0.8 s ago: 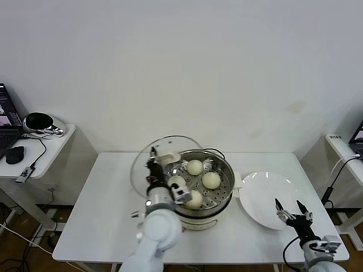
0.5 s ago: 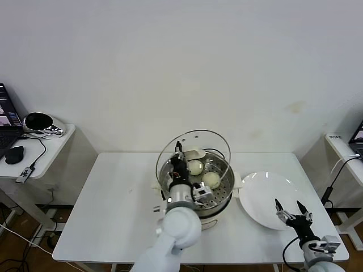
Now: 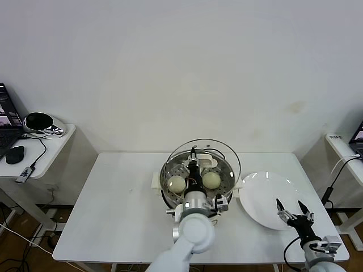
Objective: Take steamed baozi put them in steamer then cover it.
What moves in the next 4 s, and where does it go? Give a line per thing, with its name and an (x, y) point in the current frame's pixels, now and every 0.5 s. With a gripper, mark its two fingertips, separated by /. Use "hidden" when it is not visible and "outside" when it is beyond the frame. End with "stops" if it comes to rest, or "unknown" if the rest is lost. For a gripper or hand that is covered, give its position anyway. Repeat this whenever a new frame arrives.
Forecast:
glass lid with cream handle: (202, 169) (200, 174) (197, 177) stops
left gripper: (193, 147)/(193, 158) (192, 152)/(193, 162) (191, 155)/(192, 166) (192, 154)/(193, 169) (193, 154)/(193, 171) (192, 152)/(191, 175) (177, 153)/(183, 175) (135, 175)/(156, 187) (120, 204)/(145, 209)
right gripper: (277, 198)/(298, 200) (277, 198)/(299, 200) (277, 198)/(299, 201) (277, 199)/(299, 201) (277, 199)/(299, 201) (276, 200)/(298, 202) (272, 201)/(294, 202) (262, 205)/(284, 204) (253, 214)/(275, 213)

